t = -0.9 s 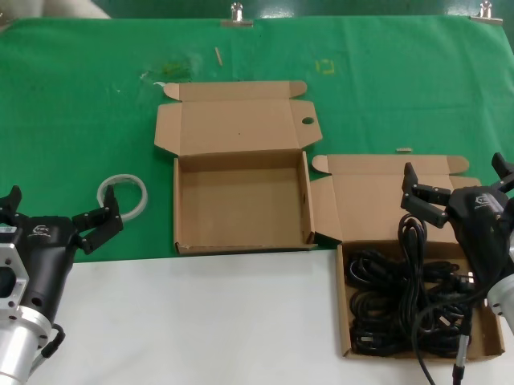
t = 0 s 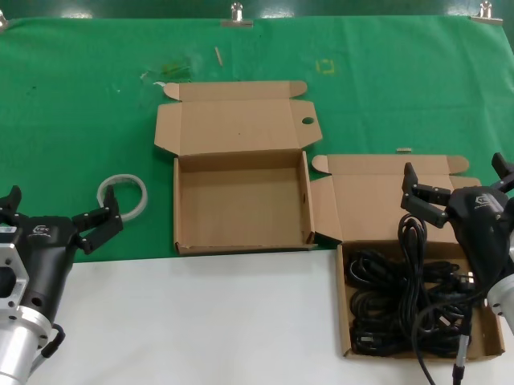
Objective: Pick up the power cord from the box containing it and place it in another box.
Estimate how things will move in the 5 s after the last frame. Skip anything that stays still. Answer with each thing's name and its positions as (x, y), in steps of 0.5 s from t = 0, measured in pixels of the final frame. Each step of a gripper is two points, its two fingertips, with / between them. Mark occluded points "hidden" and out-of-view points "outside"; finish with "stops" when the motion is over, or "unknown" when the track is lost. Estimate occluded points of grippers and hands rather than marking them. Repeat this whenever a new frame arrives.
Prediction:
robot's left gripper: (24, 178)/(114, 182) (24, 178)/(114, 182) (24, 178)/(114, 182) (24, 178)/(114, 182) (24, 178)/(114, 182) (24, 178)/(114, 182) (29, 176)/(111, 180) (41, 172)/(103, 175) (61, 168)/(87, 170) (69, 168)/(79, 168) (72, 168)/(77, 168)
robot's right gripper: (406, 168)/(490, 158) (406, 168)/(490, 158) (406, 168)/(490, 158) (406, 168)/(490, 158) (406, 168)/(490, 158) (407, 167)/(493, 155) (415, 232)/(496, 221) (395, 268)/(468, 259) (394, 271)/(454, 265) (399, 269)/(432, 266) (410, 265)/(425, 264)

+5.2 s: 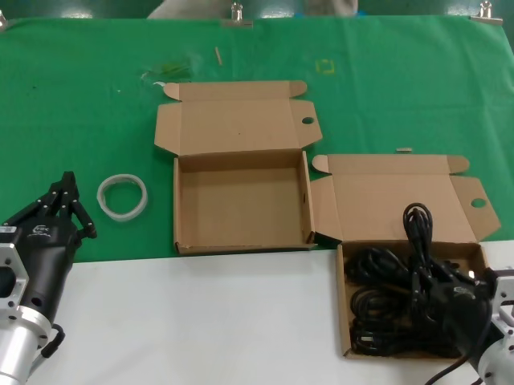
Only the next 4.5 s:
bundled black power cord: (423, 269) (408, 229) (360, 213) (312, 196) (263, 180) stops
robot's left gripper: (72, 168)/(77, 168) (72, 168)/(77, 168) (72, 168)/(77, 168) (72, 168)/(77, 168) (72, 168)/(77, 168) (71, 168)/(78, 168) (63, 168)/(85, 169) (48, 170)/(97, 173) (31, 176)/(110, 179) (24, 178)/(114, 182)
robot's right gripper: (413, 259)/(423, 258) (390, 221)/(400, 220) (275, 162)/(284, 158) (257, 170)/(268, 163) (264, 132)/(288, 118) (283, 110)/(337, 85) (297, 121)/(370, 93) (321, 129)/(399, 106) (351, 141)/(431, 123) (384, 157)/(466, 144)

